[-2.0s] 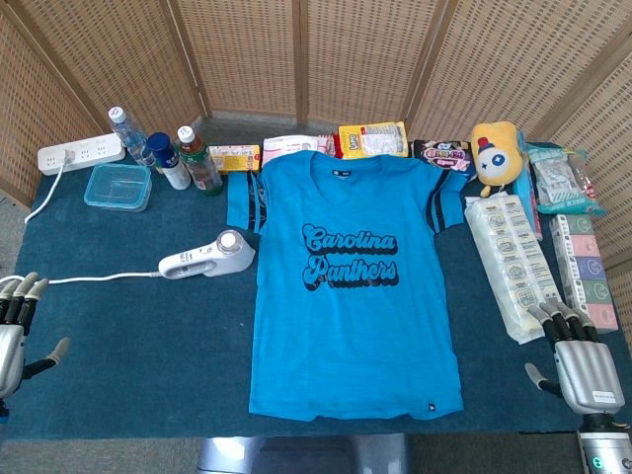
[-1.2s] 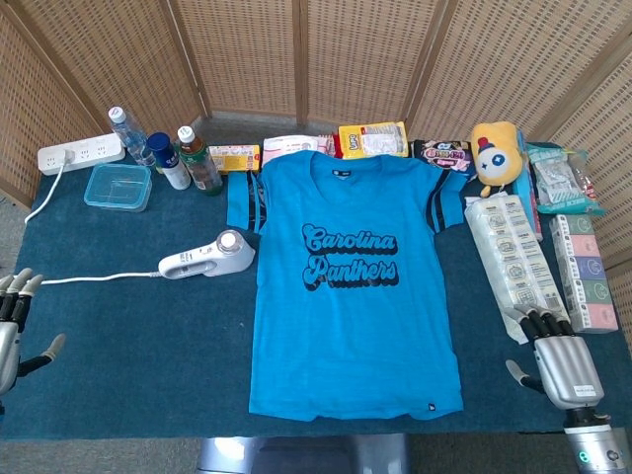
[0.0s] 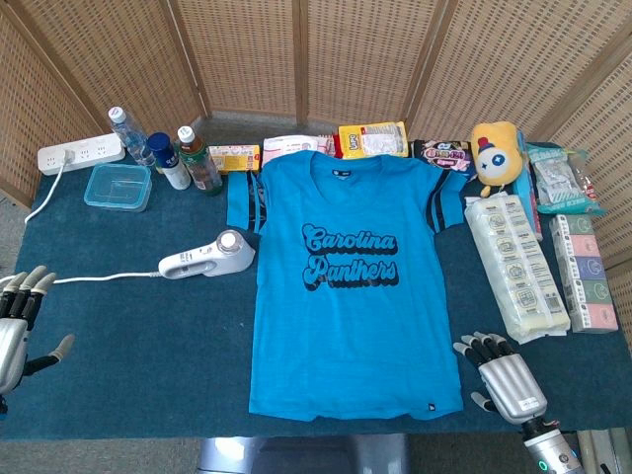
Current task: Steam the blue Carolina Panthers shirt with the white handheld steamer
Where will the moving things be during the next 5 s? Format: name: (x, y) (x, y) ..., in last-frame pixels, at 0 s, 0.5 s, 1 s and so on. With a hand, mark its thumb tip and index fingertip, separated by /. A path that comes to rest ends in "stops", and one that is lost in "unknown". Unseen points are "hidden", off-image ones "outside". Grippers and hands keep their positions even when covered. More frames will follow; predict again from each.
left robot hand: (72, 337)/(54, 275) (76, 337)/(59, 275) (75, 338)/(58, 275) (71, 337)/(53, 275) (68, 337)/(50, 275) (68, 336)/(50, 275) (72, 334)/(56, 273) (90, 323)/(85, 263) (113, 310)/(113, 251) (142, 289)/(143, 235) (182, 271)/(182, 222)
right robot hand: (473, 394)/(454, 346) (480, 403)/(461, 354) (473, 403)/(454, 355) (460, 398)/(438, 352) (449, 395)/(428, 359) (436, 386)/(420, 360) (431, 381)/(418, 361) (422, 376)/(411, 358) (420, 373)/(409, 356) stops

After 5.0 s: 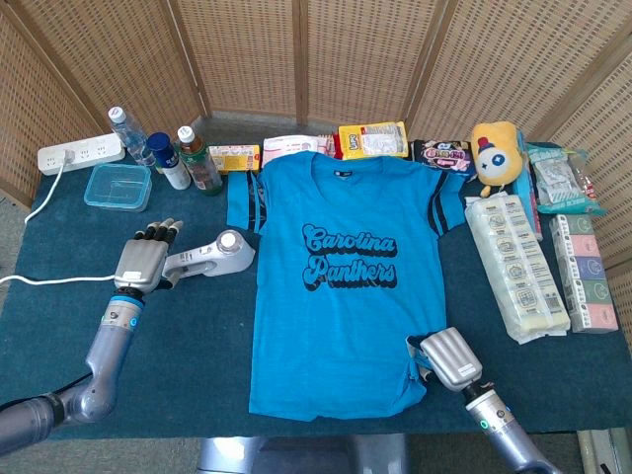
white handheld steamer: (211, 258) (211, 258) (212, 254) (213, 252) (216, 256) (235, 267) (277, 285) (309, 299) (320, 307) (303, 291) (294, 280)
left robot hand: (182, 271)/(182, 222) (196, 269)/(195, 215) (203, 264)/(203, 214) (208, 260)/(208, 222) (210, 262)/(211, 232) (226, 271)/(232, 244) (267, 288)/(277, 263) (299, 301)/(312, 277) (311, 308)/(325, 284) (294, 294)/(309, 269) (287, 286)/(301, 259)

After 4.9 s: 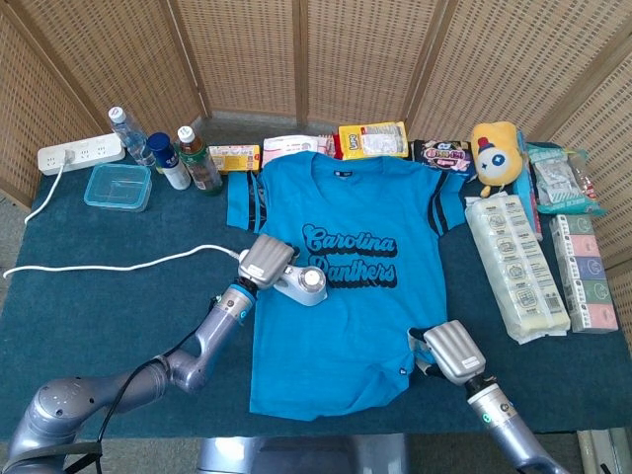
white handheld steamer: (288, 278) (315, 287) (319, 277) (313, 269) (316, 285) (305, 305) (291, 323) (299, 323) (314, 304) (307, 281) (293, 264)
left robot hand: (281, 284)/(295, 258) (308, 291)/(324, 266) (312, 282)/(327, 256) (307, 276)/(321, 249) (309, 289)/(325, 264) (296, 309)/(315, 283) (283, 326)/(302, 300) (291, 325)/(311, 299) (307, 308)/(324, 281) (300, 286)/(315, 260) (288, 270)/(300, 244)

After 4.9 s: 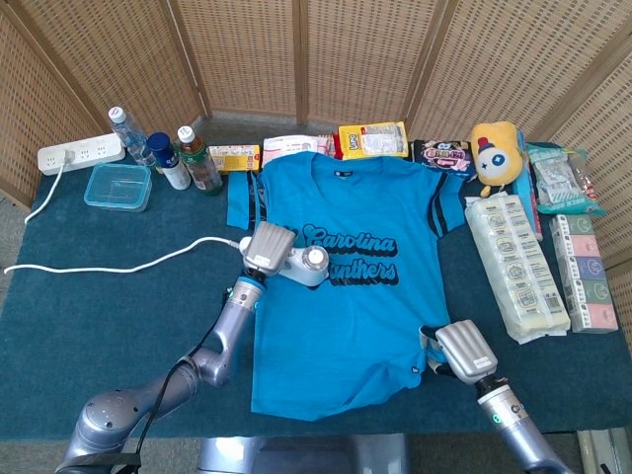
white handheld steamer: (289, 262) (308, 273) (332, 295) (339, 328) (309, 331) (256, 300) (217, 267) (211, 249) (219, 248) (226, 250) (226, 252)
left robot hand: (284, 268)/(296, 242) (303, 279)/(317, 253) (325, 300)/(341, 274) (332, 331)/(351, 306) (301, 334)/(321, 309) (248, 303)/(264, 274) (211, 272)/(221, 242) (206, 255)/(214, 225) (215, 253)/(223, 225) (221, 257)/(230, 227) (218, 258)/(228, 218)
right robot hand: (430, 361)/(422, 345) (431, 363)/(423, 346) (432, 363)/(424, 347) (429, 365)/(422, 348) (421, 367)/(414, 350) (421, 367)/(414, 351) (426, 365)/(418, 348) (432, 362)/(424, 344) (433, 362)/(426, 344) (434, 365)/(424, 342) (436, 370)/(415, 325)

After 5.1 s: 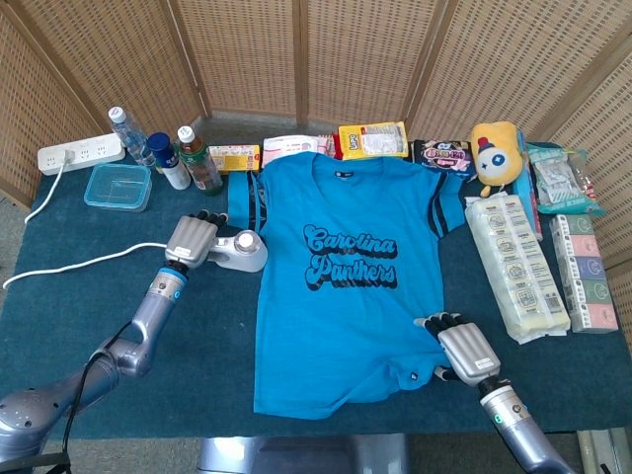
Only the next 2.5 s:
left robot hand: (217, 258)/(227, 215) (206, 261)/(223, 210) (196, 267)/(217, 214) (165, 293)/(178, 235) (115, 329)/(114, 267) (78, 353)/(66, 288)
right robot hand: (436, 370)/(415, 322) (438, 373)/(416, 320) (444, 372)/(425, 321) (460, 364)/(448, 320) (488, 359)/(488, 321) (509, 357)/(519, 324)

